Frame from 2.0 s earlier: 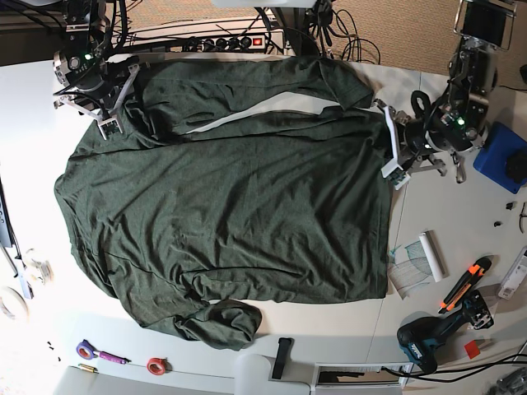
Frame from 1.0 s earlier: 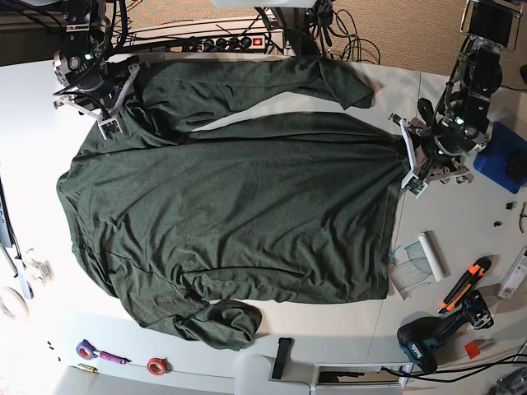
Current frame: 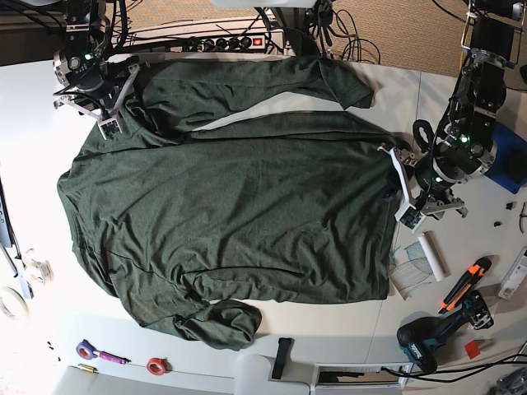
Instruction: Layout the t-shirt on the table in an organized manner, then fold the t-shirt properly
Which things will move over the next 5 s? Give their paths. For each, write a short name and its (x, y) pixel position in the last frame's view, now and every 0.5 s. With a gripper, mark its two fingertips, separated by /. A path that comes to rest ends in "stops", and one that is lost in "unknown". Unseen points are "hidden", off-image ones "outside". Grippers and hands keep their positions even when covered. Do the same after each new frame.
robot's left gripper: (405, 218)/(387, 205) (397, 201)/(379, 187) (392, 194)/(374, 180) (393, 188)/(375, 174) (393, 188)/(375, 174) (393, 188)/(375, 174) (391, 189)/(374, 175) (416, 179)/(399, 168) (404, 107)/(384, 97) (391, 103)/(370, 93) (361, 96)/(353, 92)
robot's right gripper: (122, 88)/(105, 95) (128, 122)/(111, 129) (109, 149)/(91, 154) (85, 121)/(68, 119) (117, 85)/(97, 83) (126, 84)/(107, 83) (156, 86)/(137, 87) (147, 86)/(146, 86) stops

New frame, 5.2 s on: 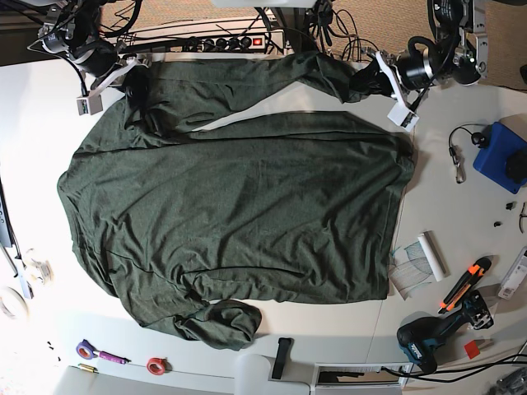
dark green long-sleeved t-shirt: (234, 198) (231, 197) (230, 196) (229, 194) (228, 194) (226, 194) (225, 196) (226, 201) (227, 207) stops
robot's left gripper: (357, 93)/(355, 92) (343, 93)/(341, 91) (341, 84)/(340, 82) (352, 75)/(350, 73) (372, 80)/(371, 79) (392, 89)/(391, 88) (394, 89)/(393, 88) (395, 97)/(394, 96) (401, 155)/(400, 153) (391, 175)/(389, 174) (398, 168)/(397, 167)
robot's right gripper: (147, 86)/(146, 86) (124, 90)/(123, 91) (126, 68)/(125, 69) (128, 58)/(127, 59) (121, 54)/(120, 54) (96, 48)/(95, 49) (90, 40)/(89, 40) (92, 49)/(91, 49) (88, 110)/(87, 111) (127, 147)/(125, 147) (138, 148)/(137, 148)

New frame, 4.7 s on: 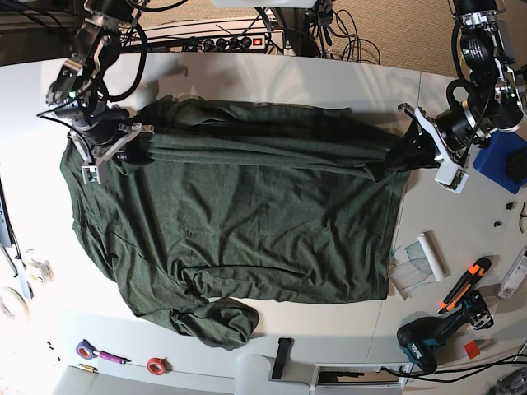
dark green long-sleeved t-shirt: (227, 208) (227, 208) (227, 208) (227, 208) (227, 208) (227, 208) (227, 208) (227, 208) (224, 201) (219, 190) (218, 182)
robot's left gripper: (393, 172)/(391, 171) (399, 168)/(397, 167) (401, 169)/(395, 165) (405, 172)/(391, 163) (394, 173)/(382, 165) (357, 165)/(357, 165) (369, 168)/(369, 168) (369, 163)/(369, 163) (367, 147)/(367, 147) (368, 135)/(367, 135) (366, 125)/(366, 125)
robot's right gripper: (135, 150)/(133, 150) (139, 148)/(137, 148) (148, 148)/(133, 148) (152, 153)/(133, 153) (127, 169)/(106, 171) (85, 161)/(85, 161) (78, 132)/(78, 132) (84, 131)/(83, 130) (84, 117)/(84, 117) (61, 88)/(61, 88) (63, 86)/(62, 86)

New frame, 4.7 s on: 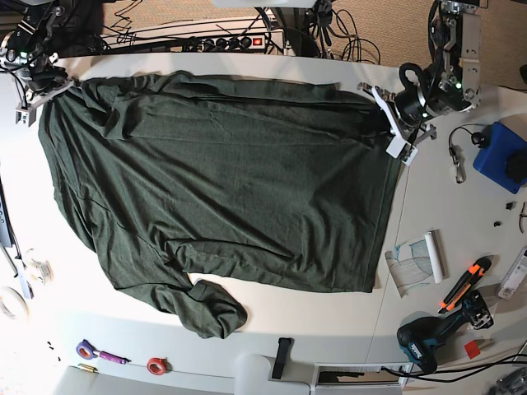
dark green long-sleeved t-shirt: (217, 185) (218, 181) (219, 176) stops
robot's left gripper: (368, 131)/(367, 130) (366, 124)/(366, 124) (380, 115)/(380, 115) (380, 116)/(369, 110) (362, 115)/(353, 107) (341, 157)/(329, 143) (341, 155)/(328, 140) stops
robot's right gripper: (62, 85)/(61, 85) (63, 86)/(62, 86) (63, 87)/(63, 87) (77, 94)/(64, 92) (75, 119)/(60, 119) (61, 120)/(48, 119) (83, 76)/(71, 72) (79, 83)/(71, 75) (58, 87)/(51, 80) (61, 89)/(53, 80) (81, 95)/(71, 87)

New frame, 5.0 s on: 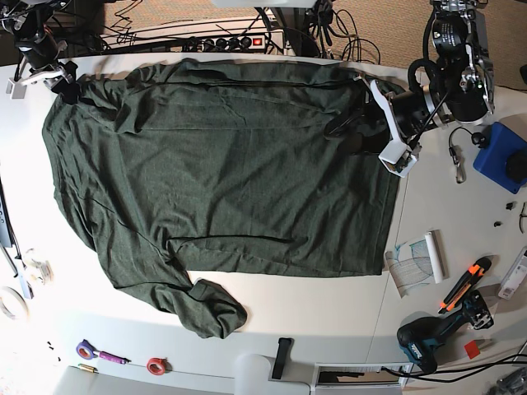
robot's left gripper: (341, 153)/(328, 138) (372, 167)/(358, 154) (410, 116)/(392, 111) (430, 116)/(413, 113) (422, 104)/(407, 102) (397, 104)/(383, 101) (395, 112)/(381, 109) (395, 111)/(384, 109) (394, 109)/(384, 107) (388, 104)/(386, 104) (376, 97)/(375, 96)
robot's right gripper: (81, 95)/(71, 87) (78, 88)/(77, 88) (81, 89)/(80, 89) (81, 89)/(80, 88) (81, 89)/(80, 88) (81, 90)/(80, 89) (81, 90)/(80, 89) (82, 89)/(81, 89) (82, 89)/(81, 89) (84, 90)/(83, 89) (82, 93)/(81, 93)

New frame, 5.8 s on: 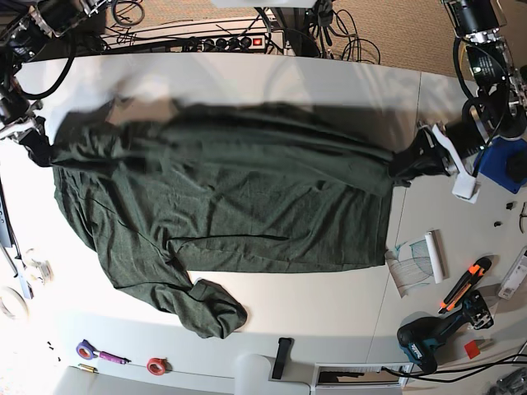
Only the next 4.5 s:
dark green long-sleeved t-shirt: (216, 202) (217, 204) (220, 202) (220, 197) (220, 197) (220, 197) (220, 197) (220, 197) (221, 195) (223, 191)
robot's left gripper: (397, 180)/(395, 179) (407, 172)/(405, 171) (405, 150)/(402, 149) (410, 153)/(398, 148) (424, 166)/(417, 163) (380, 170)/(379, 170) (378, 167)/(378, 167) (376, 163)/(375, 163) (367, 154)/(366, 153) (374, 126)/(373, 126)
robot's right gripper: (52, 157)/(51, 157) (46, 150)/(45, 150) (48, 148)/(46, 147) (46, 156)/(36, 151) (13, 160)/(6, 158) (62, 146)/(62, 146) (71, 166)/(71, 166) (85, 137)/(85, 137) (84, 132)/(84, 132) (93, 112)/(93, 112)

